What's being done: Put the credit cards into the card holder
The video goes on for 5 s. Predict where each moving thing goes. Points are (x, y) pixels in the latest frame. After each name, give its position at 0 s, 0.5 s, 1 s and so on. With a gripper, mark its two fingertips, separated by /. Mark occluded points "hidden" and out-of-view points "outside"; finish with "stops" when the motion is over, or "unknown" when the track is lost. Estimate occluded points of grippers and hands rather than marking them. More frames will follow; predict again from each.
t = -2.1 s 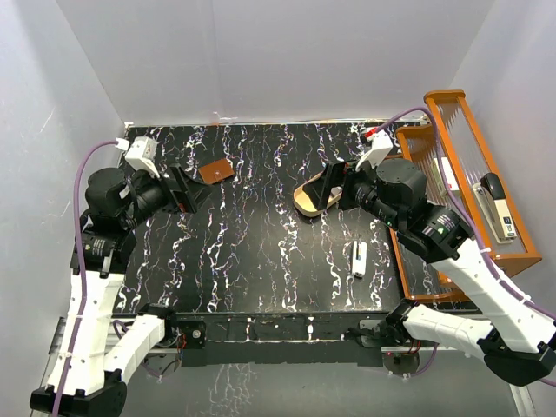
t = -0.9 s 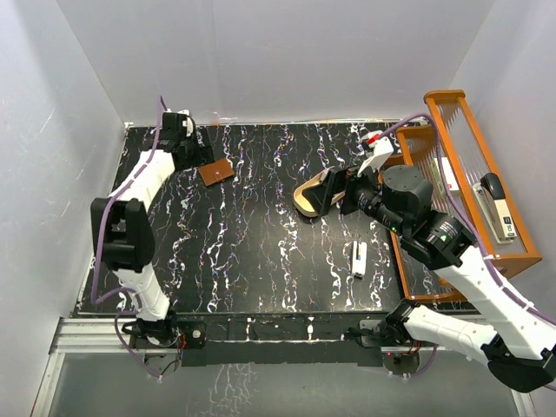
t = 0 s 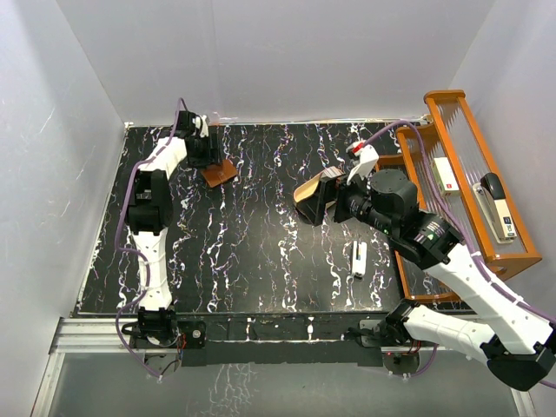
brown leather card holder: (218, 173) (227, 182) (229, 207) (236, 230) (240, 235) (240, 235) (253, 235) (267, 237) stops
robot's left gripper: (207, 168)/(222, 166) (213, 185)/(222, 183) (215, 215)/(224, 213) (225, 243)/(234, 241) (226, 240)/(237, 235) (217, 236)/(228, 230) (238, 239)/(244, 235) (247, 248)/(260, 242) (204, 224)/(232, 215) (182, 225)/(214, 220) (179, 227)/(211, 224)
robot's right gripper: (298, 202)/(327, 192) (298, 210)/(328, 202) (304, 215)/(333, 208) (307, 218)/(336, 212) (304, 226)/(319, 225) (299, 230)/(311, 230) (296, 237)/(308, 236) (286, 237)/(297, 235) (274, 232)/(285, 229) (265, 232)/(274, 228) (265, 233)/(273, 229)

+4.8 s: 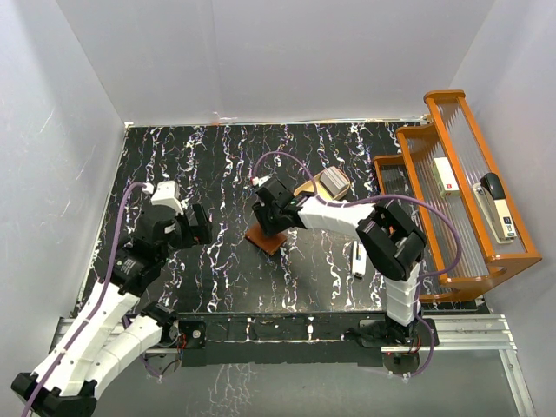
brown leather card holder: (266, 237) (267, 238) (269, 249) (263, 256) (259, 258) (259, 263) (266, 265) (268, 263) (269, 261) (273, 257) (277, 255)
robot's left gripper: (178, 227)/(211, 223) (189, 233)/(218, 227) (222, 252)/(241, 244) (243, 253)/(253, 246) (248, 251)/(250, 250) (247, 257)/(249, 256) (241, 260)/(254, 253) (240, 250)/(257, 241) (239, 260)/(256, 252) (242, 261)/(255, 254) (249, 262)/(261, 255)
robot's right gripper: (264, 233)/(273, 229) (269, 230)/(271, 229) (274, 244)/(276, 244) (266, 249)/(268, 248) (264, 249)/(266, 249) (281, 250)/(283, 250) (281, 251)/(283, 251) (273, 247)/(275, 247) (275, 245)/(277, 244) (305, 245)/(306, 245) (314, 250)/(315, 250)

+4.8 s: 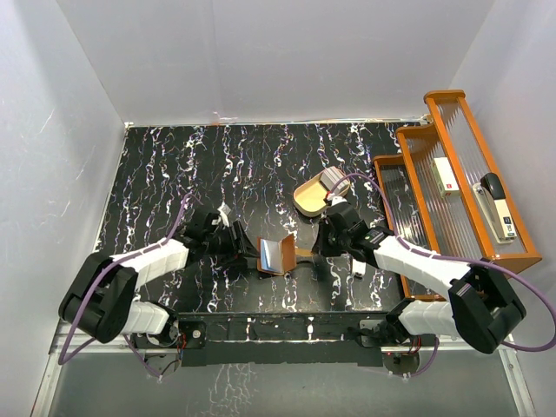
robot's left gripper: (247, 261)/(259, 255) (257, 258)/(264, 253) (258, 255)/(262, 252) (254, 255)/(262, 249) (258, 254)/(259, 254) (255, 261)/(256, 261) (256, 262)/(259, 260) (261, 262)/(263, 260) (264, 262)/(265, 261) (264, 263)/(265, 262) (260, 266)/(261, 266)
robot's right gripper: (313, 249)/(315, 249) (313, 250)/(315, 250) (311, 251)/(313, 251) (309, 252)/(311, 252) (308, 252)/(314, 251) (285, 237)/(293, 237) (274, 254)/(279, 254) (279, 264)/(285, 263) (280, 265)/(285, 265) (280, 265)/(285, 265) (276, 247)/(293, 246)

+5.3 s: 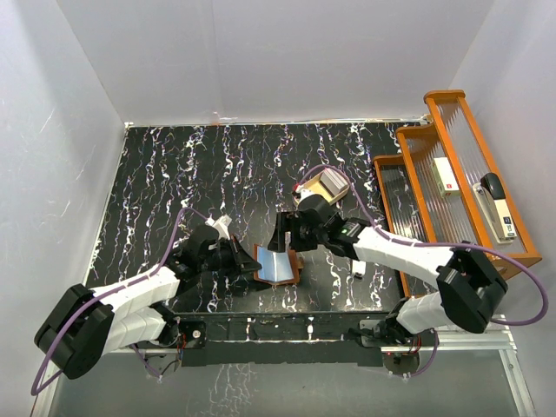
robot's left gripper: (260, 266)/(261, 266) (260, 266)/(261, 265) (260, 265)/(261, 264) (259, 263)/(260, 263) (258, 263)/(259, 263) (251, 267)/(256, 264) (245, 270)/(249, 268) (247, 269)/(249, 268) stops
robot's right gripper: (269, 247)/(289, 245) (264, 255)/(284, 253) (265, 257)/(286, 255) (289, 257)/(307, 254) (277, 248)/(284, 247) (276, 261)/(282, 261) (277, 261)/(282, 261) (279, 261)/(285, 260) (285, 209)/(297, 205) (318, 184)/(332, 178) (325, 184)/(342, 174)

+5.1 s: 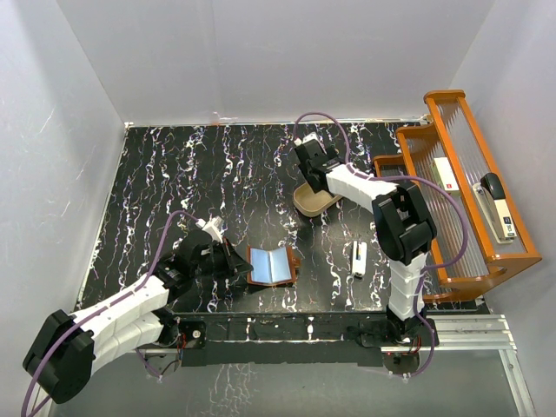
grey credit card with black stripe: hidden hidden hidden hidden hidden hidden (303, 214) (281, 247) (283, 264) stops
robot's right gripper: (325, 183)/(342, 174) (333, 183)/(346, 176) (335, 180)/(342, 176) (336, 180)/(338, 179) (334, 180)/(335, 179) (329, 186)/(331, 186) (302, 225)/(304, 225) (284, 249)/(285, 249) (291, 265)/(292, 265) (290, 264)/(291, 264) (283, 262)/(285, 262)

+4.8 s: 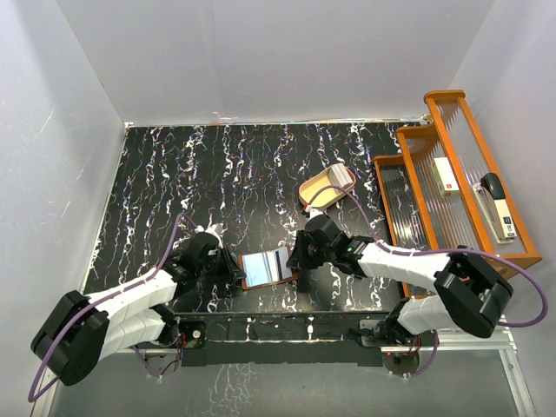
robot's right gripper: (288, 263)/(289, 263) (279, 266)/(281, 266) (279, 266)/(280, 266) (281, 266)/(283, 266) (283, 268)/(284, 268) (280, 268)/(282, 269) (279, 268)/(280, 269) (278, 268)/(283, 269) (282, 268)/(290, 269) (275, 267)/(285, 268) (266, 270)/(276, 271)

